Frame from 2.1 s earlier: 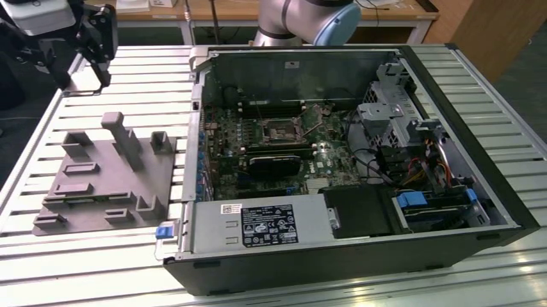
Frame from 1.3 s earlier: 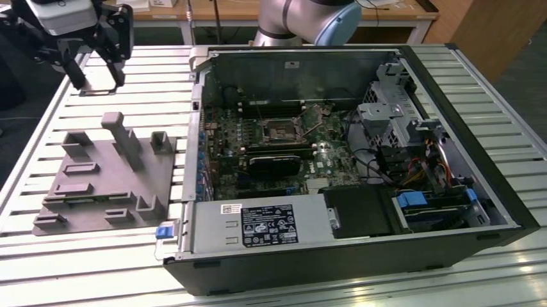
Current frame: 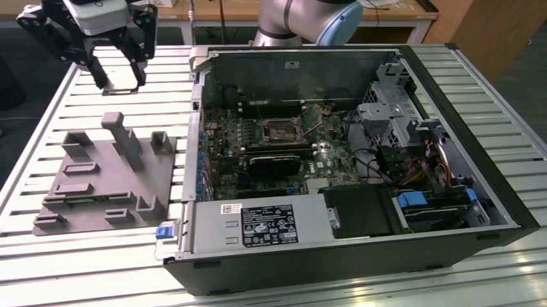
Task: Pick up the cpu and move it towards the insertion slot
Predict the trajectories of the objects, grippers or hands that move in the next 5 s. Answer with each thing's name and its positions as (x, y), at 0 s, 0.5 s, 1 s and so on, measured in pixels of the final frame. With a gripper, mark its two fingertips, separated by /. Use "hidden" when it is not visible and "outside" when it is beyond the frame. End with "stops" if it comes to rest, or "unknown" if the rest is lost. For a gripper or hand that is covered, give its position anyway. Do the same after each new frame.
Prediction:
silver square CPU: (120, 81) (125, 81) (131, 81) (136, 81) (141, 81) (146, 81) (151, 81) (157, 81) (161, 81) (166, 81) (172, 80)
gripper: (141, 84)/(107, 85) (145, 84)/(111, 85) (151, 84)/(117, 85) (156, 84)/(123, 85) (161, 84)/(128, 85) (166, 83)/(133, 85) (171, 83)/(138, 85) (176, 83)/(143, 85) (181, 83)/(148, 84) (185, 83)/(152, 84) (190, 83)/(157, 84)

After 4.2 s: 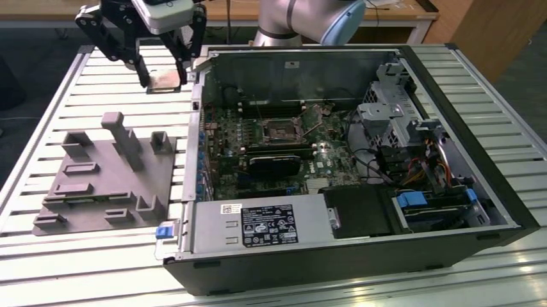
silver square CPU: (163, 81) (169, 80) (174, 80) (178, 80) (183, 80) (187, 80) (191, 80) (196, 80) (200, 79) (204, 79) (209, 79)
gripper: (182, 83)/(150, 84) (187, 83)/(154, 84) (192, 83)/(159, 84) (196, 83)/(164, 84) (201, 82)/(168, 84) (205, 82)/(173, 84) (210, 82)/(178, 84) (214, 82)/(182, 83) (218, 82)/(186, 83) (222, 82)/(190, 83) (226, 82)/(194, 83)

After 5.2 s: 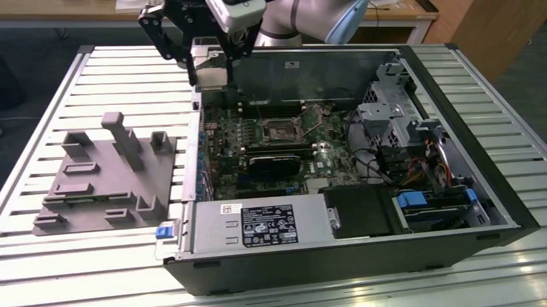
silver square CPU: (211, 78) (216, 78) (221, 78) (223, 78) (225, 77) (227, 75) (229, 74) (231, 73) (234, 72) (236, 70) (239, 69)
gripper: (229, 82)/(197, 83) (234, 81)/(203, 83) (238, 81)/(206, 82) (240, 80)/(209, 82) (242, 79)/(211, 81) (244, 78)/(213, 79) (246, 77)/(215, 78) (248, 76)/(217, 77) (250, 75)/(220, 76) (253, 74)/(222, 75) (255, 72)/(225, 73)

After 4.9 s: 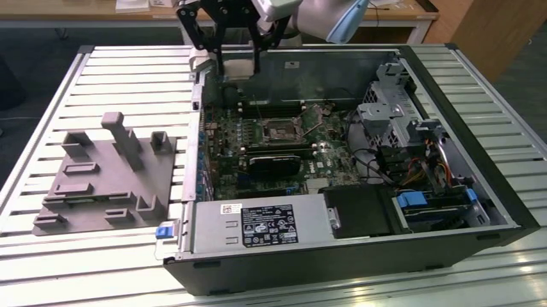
silver square CPU: (238, 69) (241, 67) (247, 64) (253, 61) (259, 59) (264, 58) (269, 57) (272, 56) (275, 54) (279, 53) (285, 51)
gripper: (254, 72)/(224, 74) (257, 70)/(228, 71) (262, 66)/(233, 67) (268, 64)/(239, 65) (274, 62)/(245, 63) (279, 61)/(251, 62) (283, 59)/(255, 60) (287, 58)/(259, 59) (289, 57)/(261, 58) (293, 55)/(265, 56) (298, 54)/(271, 55)

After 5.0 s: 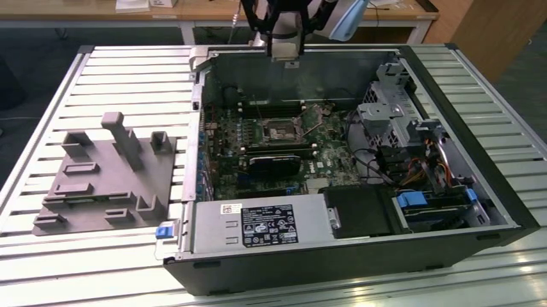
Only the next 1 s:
gripper: (298, 54)/(271, 55) (303, 54)/(277, 55) (310, 53)/(283, 54)

